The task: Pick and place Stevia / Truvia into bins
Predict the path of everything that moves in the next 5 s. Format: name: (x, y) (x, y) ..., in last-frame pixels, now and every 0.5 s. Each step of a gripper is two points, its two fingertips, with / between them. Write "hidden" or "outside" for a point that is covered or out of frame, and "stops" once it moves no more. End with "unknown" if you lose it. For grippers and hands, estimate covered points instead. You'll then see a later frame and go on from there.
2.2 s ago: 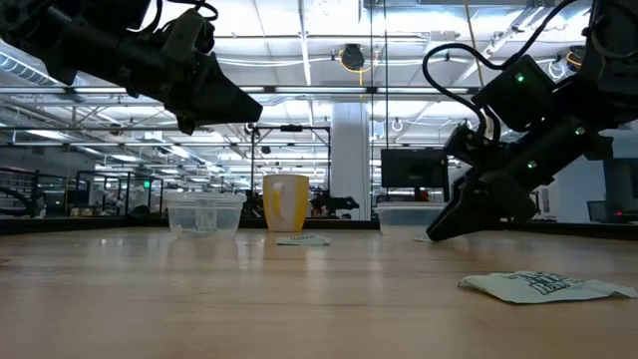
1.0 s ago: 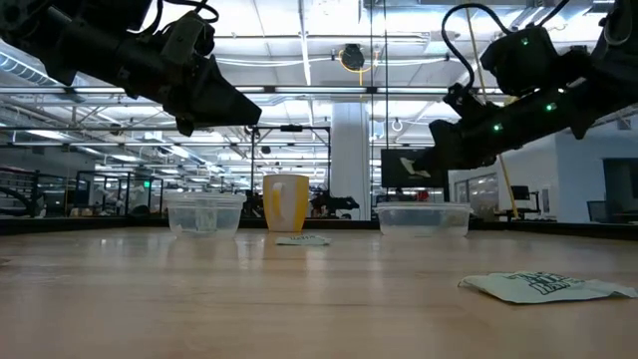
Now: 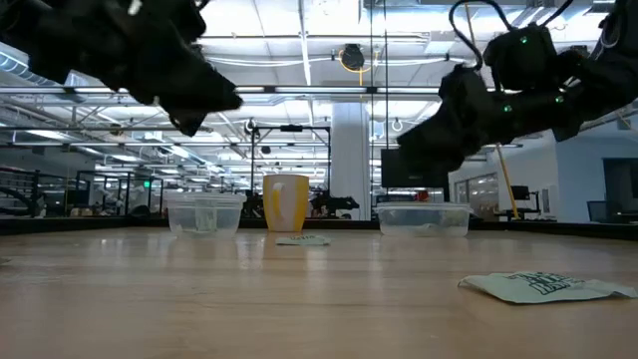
robot's left gripper: (239, 101)/(232, 89) (50, 115)/(36, 84) outside outside outside outside outside outside outside outside outside
robot's right gripper: (401, 143)/(401, 153) (406, 139)/(403, 149) (405, 135)/(401, 145) (399, 111)/(395, 120) (399, 111)/(395, 121) (400, 116)/(397, 126) (402, 126)/(399, 136) stops

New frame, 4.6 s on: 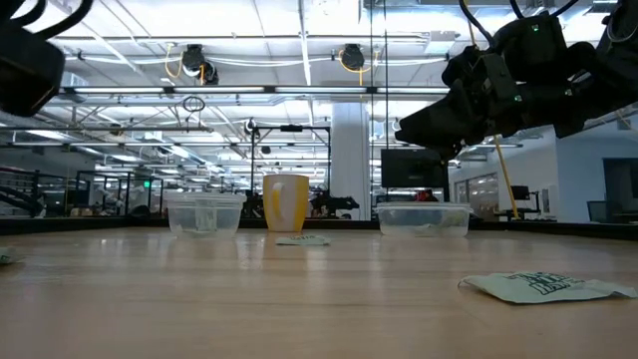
pale green sweetener packet: (4, 256) (7, 256) (11, 255) (29, 248) (44, 246) (93, 220) (103, 246) (108, 250) (112, 249) (142, 217) (174, 169)
robot's left gripper: outside outside outside outside/(19, 259) (8, 274)/(8, 274) (54, 220)/(54, 220) (99, 168)/(101, 166) (103, 240)/(119, 223) (100, 270)/(110, 263) (145, 237)/(145, 236) (191, 146)/(193, 145)

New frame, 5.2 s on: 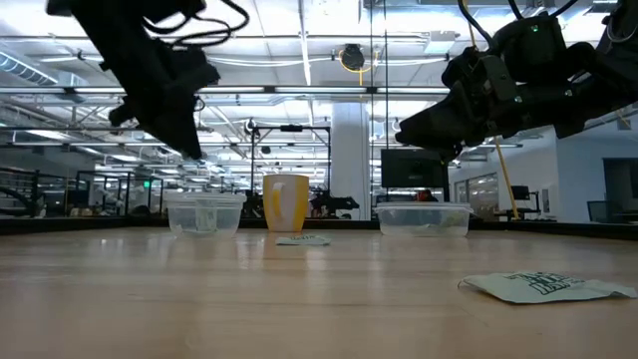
pale green sweetener packet: (183, 153) (189, 177) (196, 201) (200, 220) stops
pale green sweetener packet: (545, 287) (545, 287) (545, 287) (545, 287) (545, 287) (520, 284) (498, 281) (503, 283) (517, 287) stops
robot's left gripper: (195, 158)/(198, 157) (202, 193)/(208, 193) (257, 156)/(266, 151) (296, 104)/(302, 93) (293, 105)/(300, 96) (293, 101)/(300, 91) (293, 101)/(299, 92) (288, 109)/(294, 100) (287, 110)/(293, 102) stops
robot's right gripper: (403, 130)/(400, 140) (408, 146)/(405, 154) (414, 133)/(406, 141) (449, 93)/(421, 108) (548, 177)/(474, 190) (578, 314)/(489, 293) (501, 271)/(438, 251) (505, 272)/(438, 258) (566, 209)/(465, 216) (554, 278)/(466, 264) (554, 302)/(467, 283)

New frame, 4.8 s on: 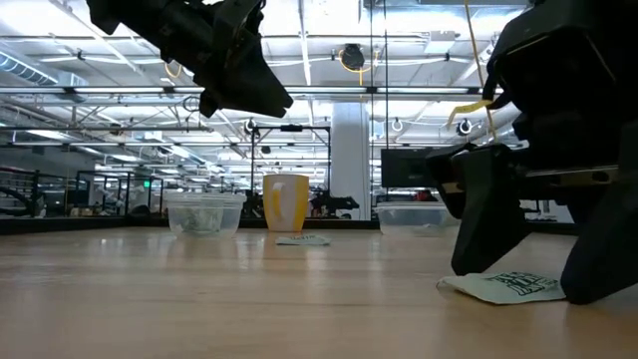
pale green sweetener packet: (514, 287) (512, 288) (404, 232) (408, 210) (412, 188) (414, 180) (410, 186) (411, 208) (415, 215) (421, 224) (423, 226)
robot's left gripper: (285, 113)/(292, 104) (285, 114)/(291, 105) (285, 114)/(291, 105) (285, 114)/(291, 105) (285, 114)/(291, 105) (286, 112)/(292, 103) (294, 99)/(301, 89) stops
robot's right gripper: (555, 301)/(466, 282) (534, 292)/(469, 278) (419, 239)/(394, 229) (405, 179)/(397, 170) (411, 157)/(415, 155) (417, 180)/(421, 178) (400, 174)/(407, 175) (406, 208)/(414, 207) (401, 215)/(410, 213) (392, 194)/(402, 194) (402, 145)/(403, 160)

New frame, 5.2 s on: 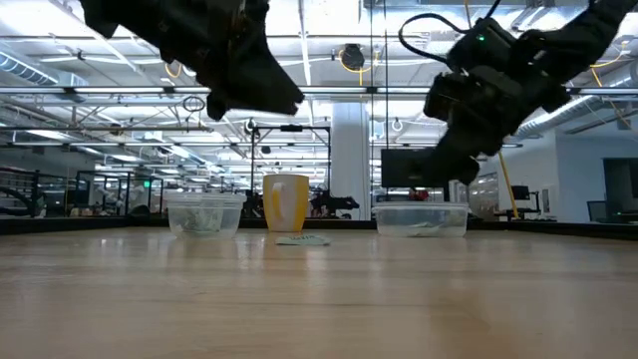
pale green sweetener packet: (200, 220) (200, 220) (200, 220) (200, 220) (200, 220) (198, 220) (201, 220) (197, 223) (192, 226) stops
deep clear plastic bin: (204, 214) (204, 214) (204, 214) (204, 214) (204, 214) (200, 205) (203, 204) (198, 208) (193, 211) (187, 214) (187, 214)
robot's left gripper: (297, 110)/(302, 99) (327, 152)/(335, 143) (297, 201)/(307, 197) (296, 211)/(303, 211) (295, 217)/(306, 218) (295, 247)/(307, 252) (299, 246)/(309, 250) (297, 233)/(301, 232) (291, 234)/(294, 233) (304, 214)/(314, 205) (309, 183)/(314, 180)
robot's right gripper: (430, 165)/(427, 180) (427, 138)/(416, 152) (429, 143)/(419, 157) (427, 140)/(417, 154) stops

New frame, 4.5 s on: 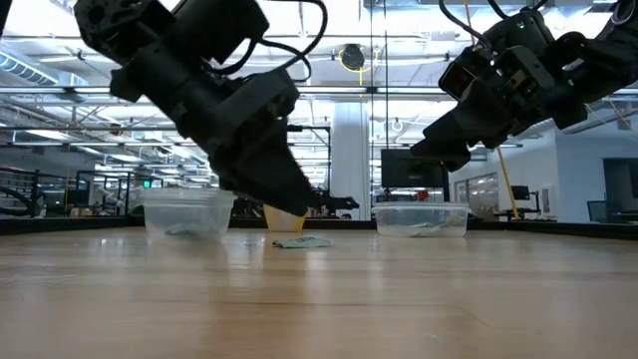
pale green sweetener packet: (303, 242) (303, 242) (303, 242) (303, 242) (303, 242) (297, 236) (265, 209) (196, 155) (180, 208) (180, 215) (180, 216)
robot's left gripper: (304, 214)/(314, 205) (309, 183)/(314, 180) (308, 218)/(318, 219) (305, 245)/(317, 250) (303, 247)/(313, 253) (305, 249)/(310, 252) (287, 203)/(290, 205) (202, 157)/(205, 157) (184, 204)/(187, 210) (200, 201)/(202, 208) (201, 200)/(202, 205)

